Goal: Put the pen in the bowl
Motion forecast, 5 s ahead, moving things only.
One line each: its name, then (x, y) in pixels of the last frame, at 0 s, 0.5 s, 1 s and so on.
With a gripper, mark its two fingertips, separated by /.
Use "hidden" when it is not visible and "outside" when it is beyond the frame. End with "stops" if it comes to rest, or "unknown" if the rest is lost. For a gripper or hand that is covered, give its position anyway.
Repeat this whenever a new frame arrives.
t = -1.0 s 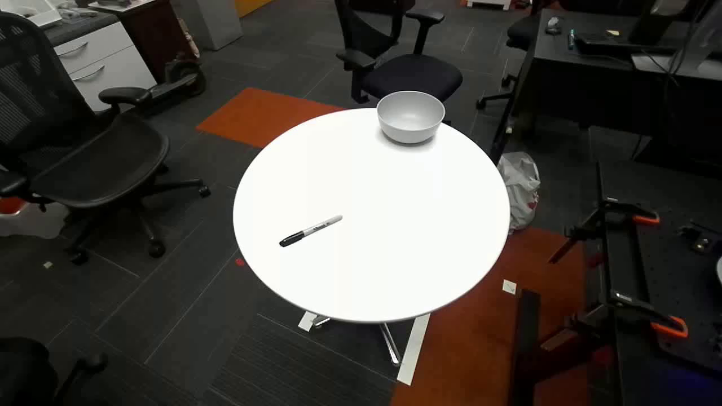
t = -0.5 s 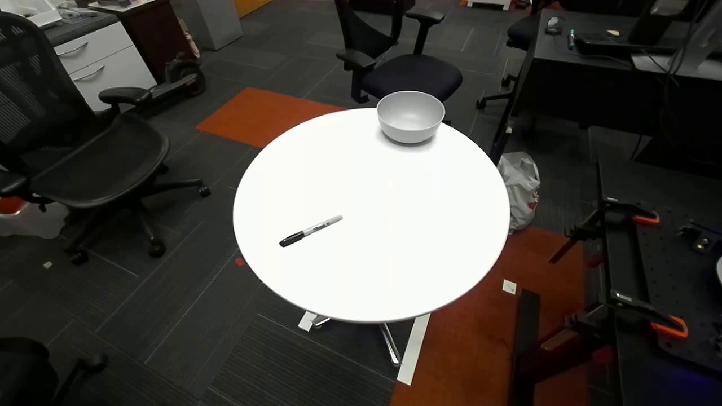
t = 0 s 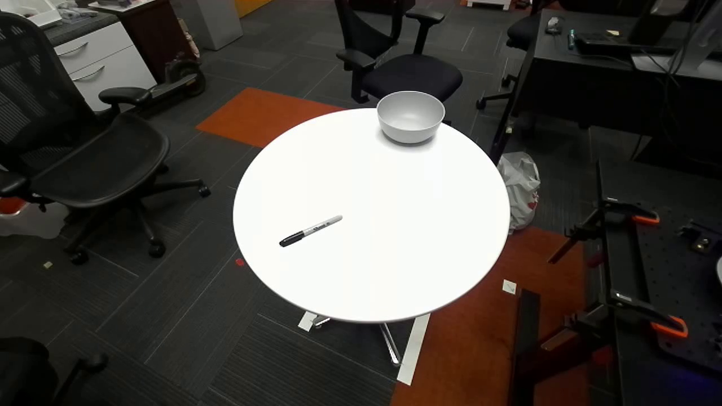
black and gray marker pen: (311, 231) (311, 231) (311, 231) (311, 231) (311, 231) (311, 231) (311, 231) (311, 231) (307, 225) (339, 175) (376, 117)
gripper: (626, 8)/(637, 39) (537, 19)/(540, 55) (416, 86)/(425, 125) (348, 149)/(360, 188) (321, 188)/(338, 224) (307, 204)/(326, 237) (300, 210)/(316, 241) (301, 219)/(311, 240) (301, 225)/(304, 230) (286, 171)/(286, 176) (331, 73)/(329, 78)

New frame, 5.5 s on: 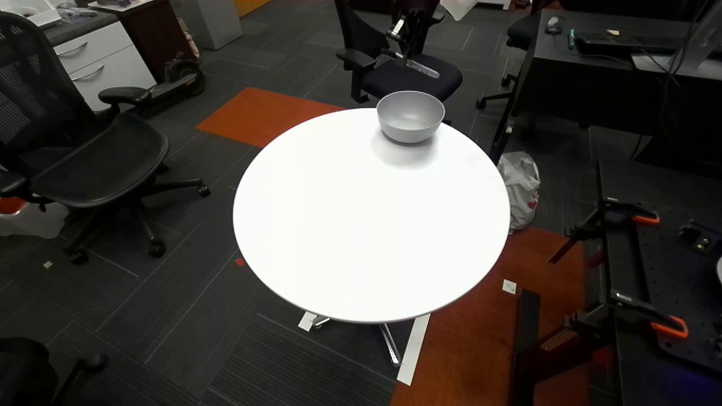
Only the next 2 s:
black and gray marker pen: (411, 63) (433, 80) (431, 94) (421, 106) (411, 118)
gripper: (403, 59)/(399, 62) (430, 76)/(426, 78) (429, 88)/(424, 90) (418, 85)/(414, 88) (420, 80)/(402, 88)

